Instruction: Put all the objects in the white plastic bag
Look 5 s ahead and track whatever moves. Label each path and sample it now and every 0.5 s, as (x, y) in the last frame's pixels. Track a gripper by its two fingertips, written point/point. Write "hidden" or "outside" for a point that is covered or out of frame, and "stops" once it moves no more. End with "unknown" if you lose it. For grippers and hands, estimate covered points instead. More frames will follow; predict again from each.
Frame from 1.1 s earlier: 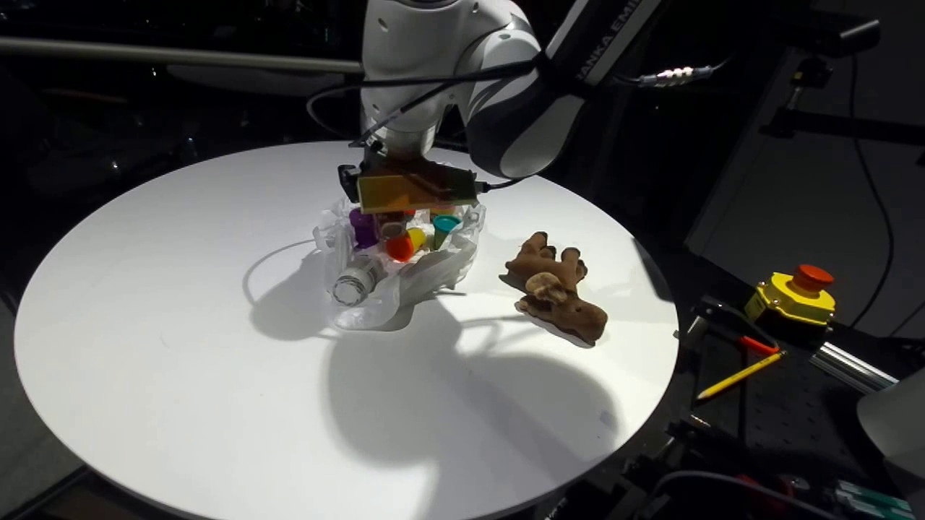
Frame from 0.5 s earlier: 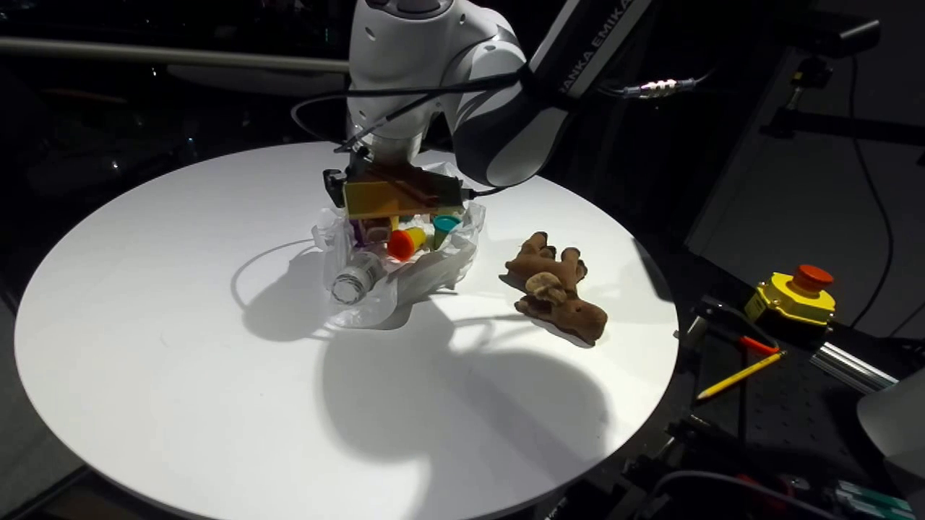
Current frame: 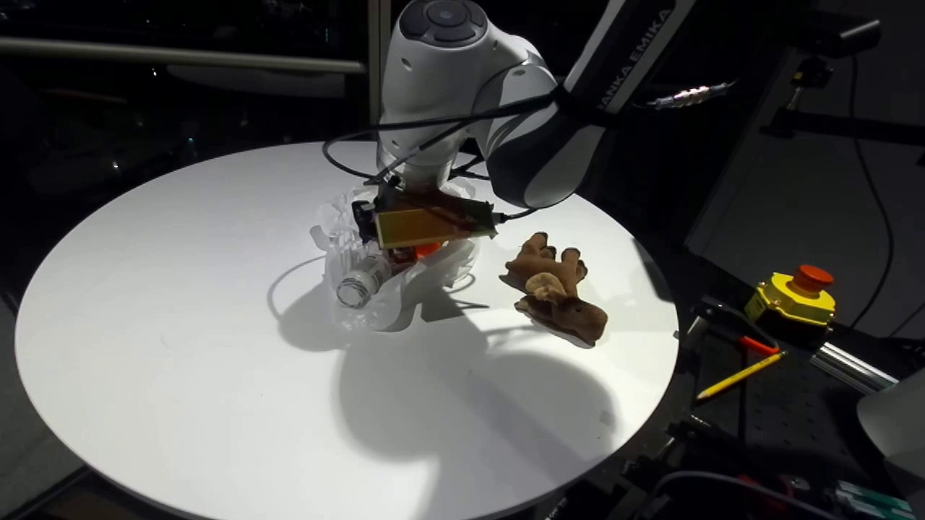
brown plush moose: (556, 289) (556, 289) (556, 289) (556, 289) (556, 289) (555, 287) (547, 278) (533, 235) (459, 165) (427, 156) (426, 205)
white plastic bag: (395, 256) (401, 249) (408, 243) stops
brown spice bottle: (399, 246) (408, 245) (418, 244) (425, 243) stops
white shaker with silver cap: (363, 282) (379, 281) (395, 281) (408, 280) stops
yellow tub with red-orange lid: (429, 243) (436, 240) (443, 238) stops
black robot gripper: (373, 256)/(432, 244) (411, 237)/(472, 224) (449, 219)/(512, 205) (492, 219)/(554, 205) (537, 282)/(594, 269) (541, 306)/(590, 289) (537, 288)/(568, 278) (519, 236)/(541, 230) (446, 160)/(469, 156) (409, 149)/(434, 146) (407, 196)/(434, 191)

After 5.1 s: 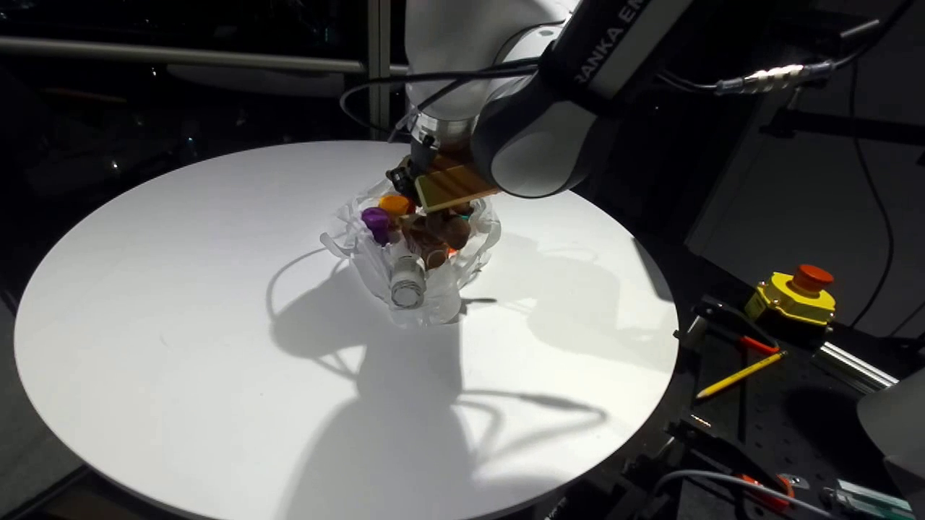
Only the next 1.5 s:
brown plush moose: (426, 221) (414, 218) (406, 217) (406, 217)
black robot gripper: (408, 211)/(435, 205) (373, 188)/(424, 181) (343, 150)/(422, 146) (328, 110)/(429, 113)

